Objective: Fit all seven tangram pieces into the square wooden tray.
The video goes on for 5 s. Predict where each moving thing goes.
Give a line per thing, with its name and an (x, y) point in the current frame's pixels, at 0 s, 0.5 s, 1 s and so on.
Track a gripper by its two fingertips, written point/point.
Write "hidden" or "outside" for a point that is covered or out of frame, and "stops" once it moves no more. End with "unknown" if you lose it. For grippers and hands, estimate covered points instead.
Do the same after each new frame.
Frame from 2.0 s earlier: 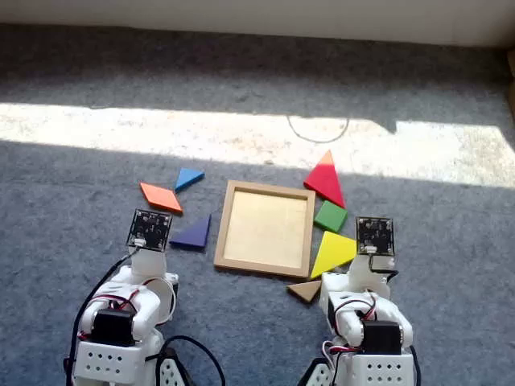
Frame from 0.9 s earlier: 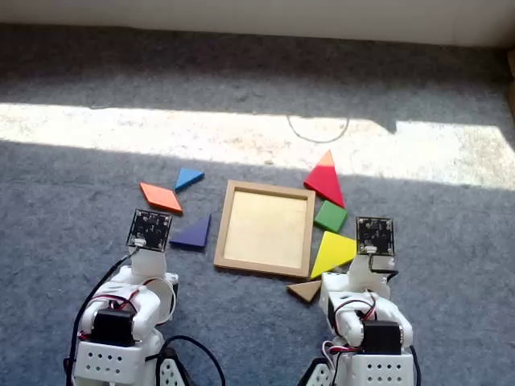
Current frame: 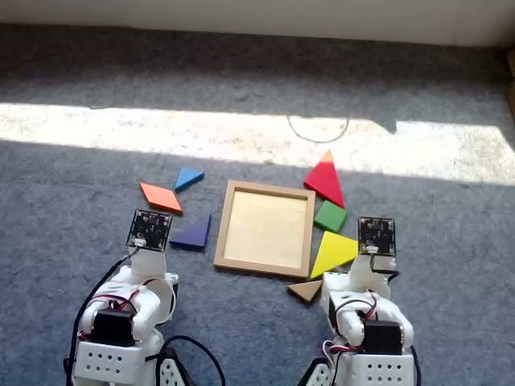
large yellow triangle: (333, 251) (333, 251) (333, 251) (333, 251) (333, 251) (333, 253) (332, 257) (334, 261) (337, 267) stops
right gripper: (355, 283)/(363, 283) (359, 270)/(367, 272) (354, 260)/(364, 265) (328, 257)/(347, 268) (325, 246)/(351, 265) (327, 242)/(351, 266) (328, 241)/(351, 267) (330, 247)/(353, 271) (332, 249)/(356, 271) (330, 247)/(355, 269) (327, 255)/(352, 276)

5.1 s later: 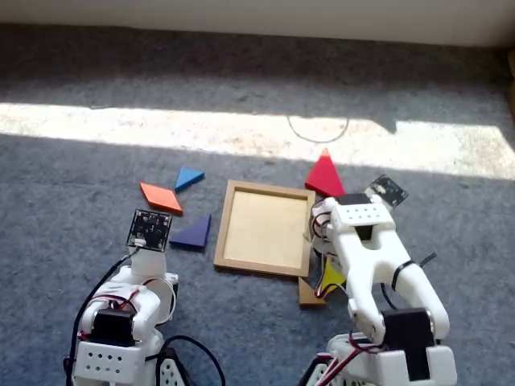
large yellow triangle: (337, 269) (337, 269) (337, 269) (337, 269) (337, 268) (320, 276) (279, 299) (271, 303) stops
right gripper: (326, 257)/(351, 277) (327, 251)/(353, 273) (333, 247)/(357, 271) (334, 251)/(356, 272) (334, 255)/(354, 274) (328, 257)/(346, 271) (311, 259)/(331, 267) (290, 285)/(306, 273) (273, 312)/(284, 281) (269, 317)/(279, 285) (268, 318)/(278, 286)

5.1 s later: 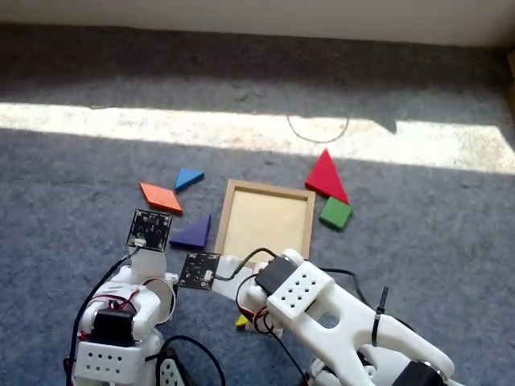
large yellow triangle: (271, 303) (271, 303) (271, 303) (270, 298) (273, 293) (269, 274) (263, 251) (256, 228) (258, 229) stops
left gripper: (148, 280)/(156, 281) (132, 279)/(140, 279) (102, 280)/(110, 277) stops
right gripper: (268, 318)/(278, 286) (270, 318)/(280, 285) (274, 318)/(278, 284) (269, 312)/(273, 280) (271, 307)/(277, 278) (266, 283)/(277, 264) (259, 252)/(275, 245) (251, 222)/(273, 227) (250, 213)/(275, 214) (249, 205)/(277, 201) (259, 232)/(282, 217)

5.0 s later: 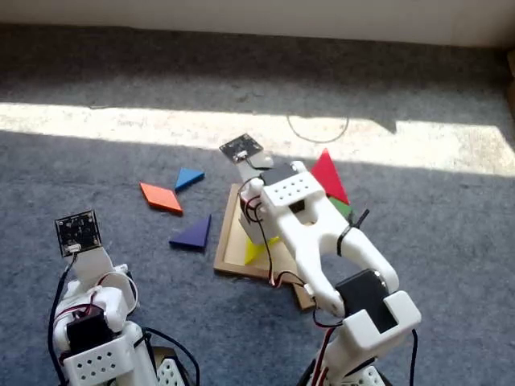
large yellow triangle: (261, 231) (243, 230) stops
right gripper: (259, 232)/(282, 217) (240, 236)/(261, 222) (272, 217)/(296, 204) (303, 197)/(331, 187) (307, 186)/(337, 175) (307, 185)/(337, 173) (309, 185)/(338, 173) (310, 183)/(337, 172) (309, 184)/(337, 173) (306, 183)/(335, 171) (297, 183)/(328, 166)

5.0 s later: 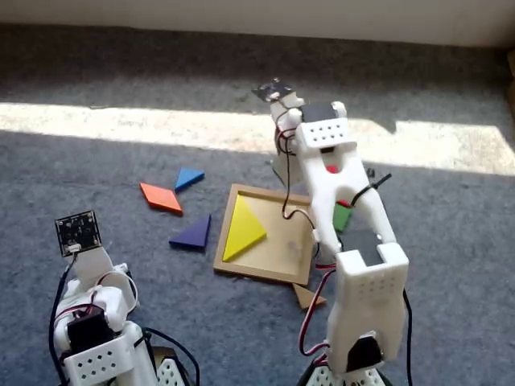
large red triangle: (329, 181) (329, 181) (329, 182) (329, 181) (328, 179) (319, 177) (296, 178) (299, 166) hidden hidden hidden
right gripper: (297, 183)/(328, 166) (299, 185)/(332, 169) (304, 186)/(335, 171) (309, 184)/(336, 171) (311, 181)/(335, 169) (303, 182)/(325, 168) (281, 191)/(300, 171) (277, 206)/(293, 185) (283, 197)/(302, 178) (291, 183)/(314, 166) (298, 176)/(324, 160)

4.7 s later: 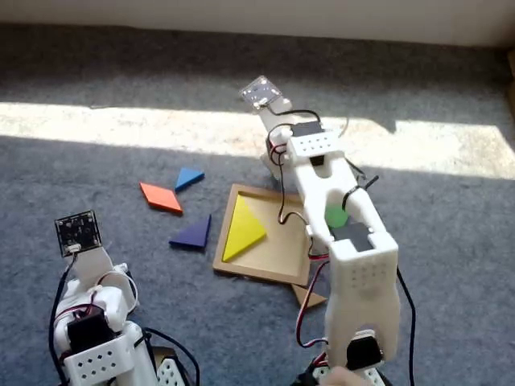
large red triangle: hidden hidden hidden (332, 183) (332, 184) (332, 185) (332, 185) (336, 185) (328, 182) (319, 179) (317, 184)
right gripper: (295, 177)/(319, 161) (301, 175)/(327, 160) (307, 174)/(334, 159) (314, 172)/(341, 158) (315, 187)/(340, 170) (316, 197)/(340, 176) (318, 199)/(340, 177) (322, 197)/(343, 176) (319, 193)/(338, 174) (313, 189)/(332, 171) (302, 189)/(323, 171)

